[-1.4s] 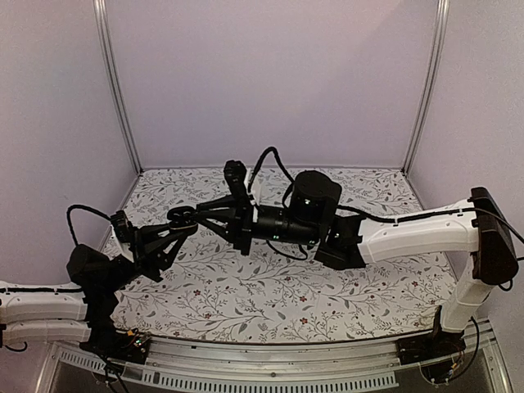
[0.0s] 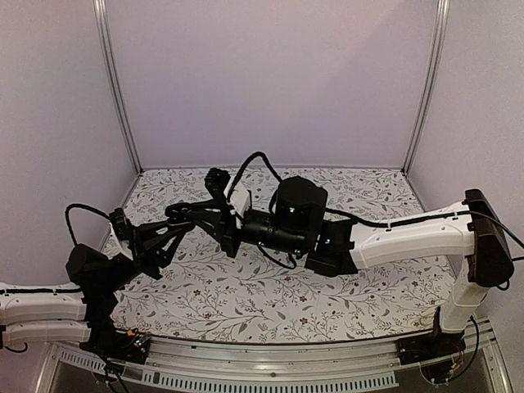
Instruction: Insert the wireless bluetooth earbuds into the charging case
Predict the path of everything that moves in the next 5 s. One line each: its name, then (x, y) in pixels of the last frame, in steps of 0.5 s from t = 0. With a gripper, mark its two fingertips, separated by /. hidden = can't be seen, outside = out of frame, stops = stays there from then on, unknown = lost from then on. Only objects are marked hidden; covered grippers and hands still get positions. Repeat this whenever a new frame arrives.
black earbud charging case: (180, 215) (181, 216) (181, 217) (184, 220) (188, 223) (190, 225) (191, 226) (193, 225) (195, 225) (198, 227) (200, 228)
robot's left gripper: (181, 222)/(183, 230) (180, 222)/(183, 230) (181, 222)/(183, 230) (182, 225)/(184, 233) (188, 230)/(189, 239) (190, 231)/(191, 240) (190, 231)/(192, 240) (192, 232)/(193, 240) (195, 233)/(196, 241) (196, 232)/(197, 241) (198, 227)/(199, 235)
robot's right gripper: (188, 214)/(191, 209) (184, 222)/(191, 209) (182, 230)/(192, 208) (189, 228)/(201, 196) (205, 224)/(214, 194) (196, 227)/(205, 196) (192, 224)/(203, 195) (200, 238)/(203, 207) (204, 244)/(202, 213) (201, 247)/(200, 217) (202, 250)/(200, 223)

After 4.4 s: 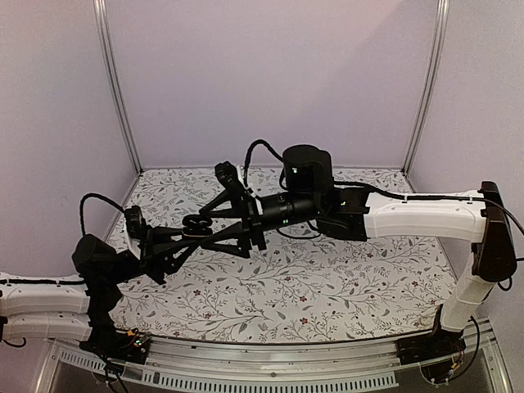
black earbud charging case: (197, 227) (199, 228) (203, 229) (205, 232) (205, 235) (223, 221) (253, 196) (264, 213) (263, 225) stops
robot's left gripper: (196, 233)/(197, 241) (198, 228)/(199, 236) (201, 228)/(201, 236) (205, 232)/(205, 240) (205, 235)/(204, 244) (206, 226)/(207, 242) (196, 208)/(205, 237) (181, 201)/(201, 213) (184, 205)/(206, 214) (189, 205)/(213, 211) (193, 197)/(219, 201)
robot's right gripper: (202, 246)/(200, 215) (202, 249)/(200, 223) (203, 250)/(202, 224) (207, 245)/(207, 230) (209, 243)/(209, 234) (222, 236)/(222, 228) (257, 197)/(259, 193) (264, 215)/(267, 215) (264, 227)/(267, 227) (267, 221)/(276, 221) (297, 191)/(312, 189)

